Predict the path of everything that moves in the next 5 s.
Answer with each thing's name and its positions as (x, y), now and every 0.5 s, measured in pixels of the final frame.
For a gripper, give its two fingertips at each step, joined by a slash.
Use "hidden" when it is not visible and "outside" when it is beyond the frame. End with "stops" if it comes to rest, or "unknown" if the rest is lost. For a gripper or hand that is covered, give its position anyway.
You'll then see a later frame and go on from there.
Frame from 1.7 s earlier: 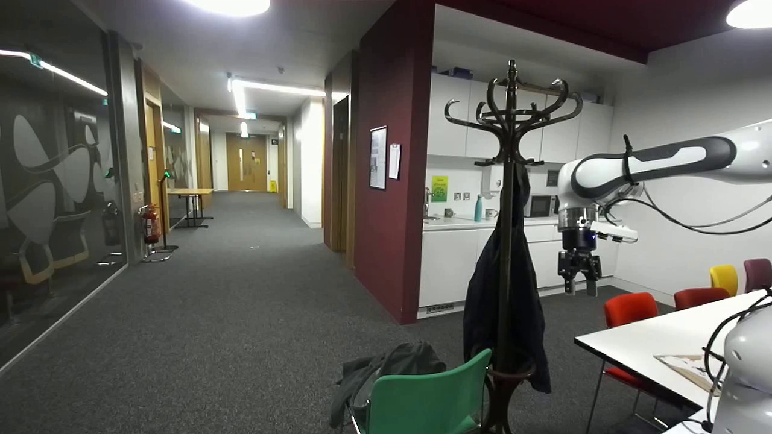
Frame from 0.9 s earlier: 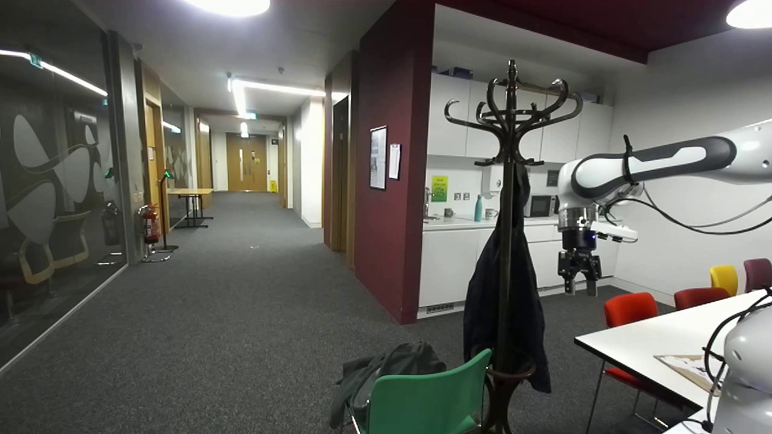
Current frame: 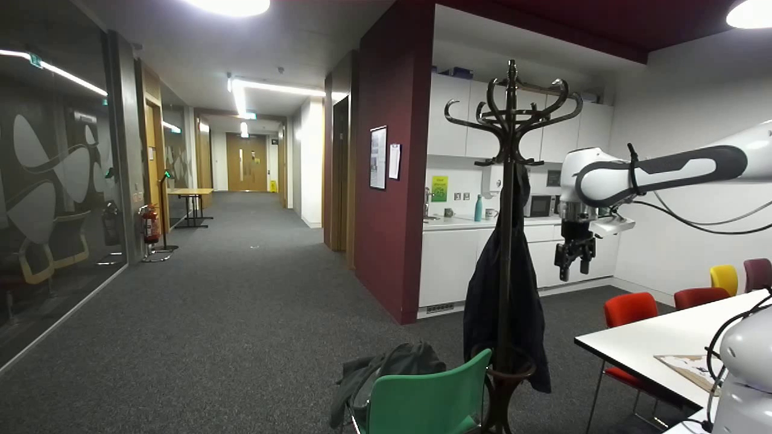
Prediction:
gripper: (583, 273)/(565, 280) (567, 245)/(546, 251) (572, 223)/(550, 227) (571, 223)/(549, 228) (571, 191)/(548, 197) (592, 149)/(566, 152) (596, 145)/(569, 148) (596, 137)/(569, 140) (595, 137)/(568, 139) (580, 128)/(555, 131) (571, 116)/(546, 119)

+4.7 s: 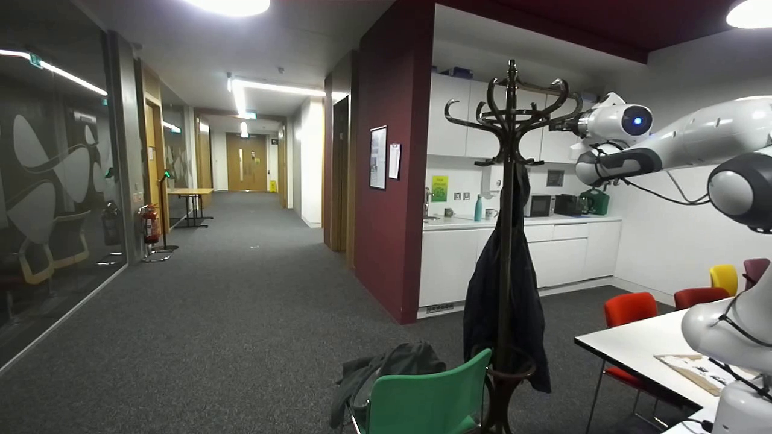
black hooded jacket: (507, 293) (507, 293) (507, 293) (507, 293) (507, 293) (509, 293) (513, 293) (521, 295) (529, 296) (533, 297) (537, 297)
gripper: (576, 123)/(551, 126) (569, 114)/(545, 118) (562, 108)/(537, 112) (558, 105)/(534, 107) (552, 106)/(528, 107) (544, 108)/(520, 108) (536, 107)/(513, 108) (525, 108)/(502, 109) (517, 108)/(494, 110) (509, 109)/(487, 110) (501, 110)/(479, 112)

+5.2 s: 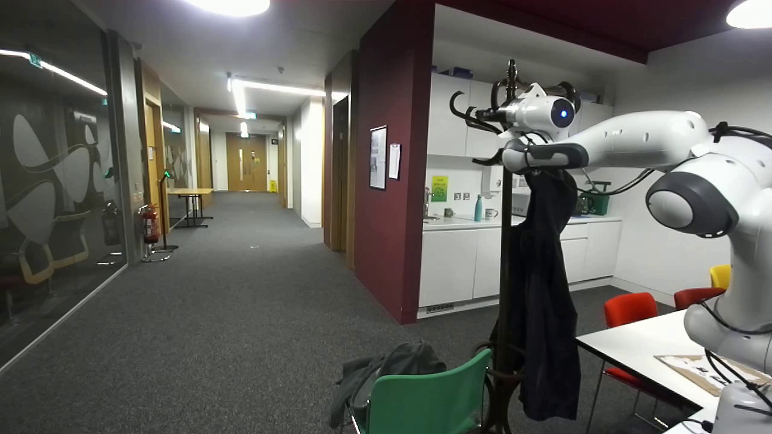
gripper: (498, 111)/(476, 113) (491, 117)/(470, 119) (496, 104)/(473, 106) (518, 94)/(492, 97) (547, 91)/(519, 93) (576, 92)/(546, 94) (585, 91)/(555, 93) (600, 93)/(569, 95) (602, 99)/(572, 99) (589, 100)/(562, 99) (583, 103)/(558, 102)

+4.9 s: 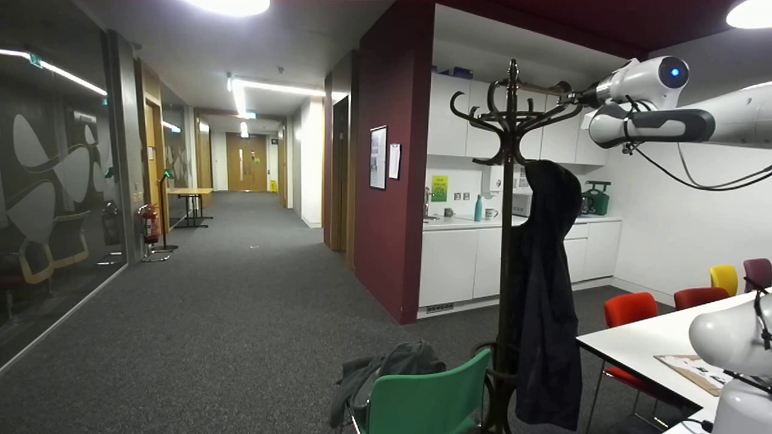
black hooded jacket: (544, 300) (544, 300) (544, 300) (544, 300) (544, 300) (545, 302) (543, 305) (540, 309) (536, 313) stops
gripper: (584, 103)/(559, 102) (579, 100)/(555, 100) (575, 101)/(551, 101) (567, 102)/(544, 102) (559, 102)/(536, 103) (546, 105)/(524, 107) (536, 106)/(514, 108) (526, 108)/(505, 111) (518, 114)/(497, 117) (513, 115)/(493, 119) (528, 105)/(504, 109)

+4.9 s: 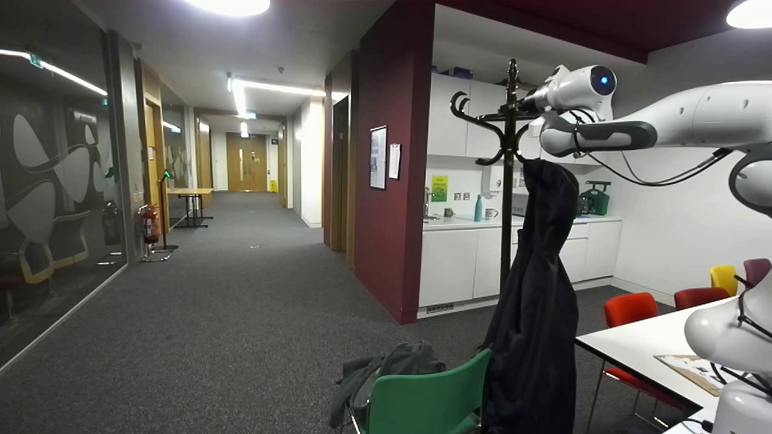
gripper: (522, 108)/(499, 111) (542, 106)/(516, 110) (556, 121)/(528, 126) (571, 134)/(542, 136) (585, 144)/(555, 144) (596, 151)/(565, 152) (594, 155)/(564, 157) (592, 173)/(562, 176) (589, 192)/(559, 196) (590, 188)/(560, 190) (599, 186)/(568, 187)

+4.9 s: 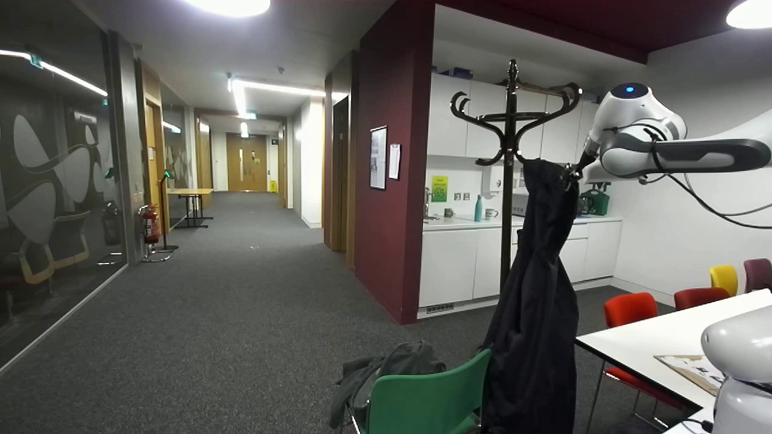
gripper: (598, 186)/(567, 188) (605, 183)/(575, 184) (606, 179)/(576, 180) (605, 184)/(576, 186) (601, 190)/(573, 192) (595, 191)/(568, 194) (587, 189)/(561, 191) (585, 192)/(559, 194) (577, 195)/(563, 197) (569, 193)/(569, 193) (561, 178)/(560, 178)

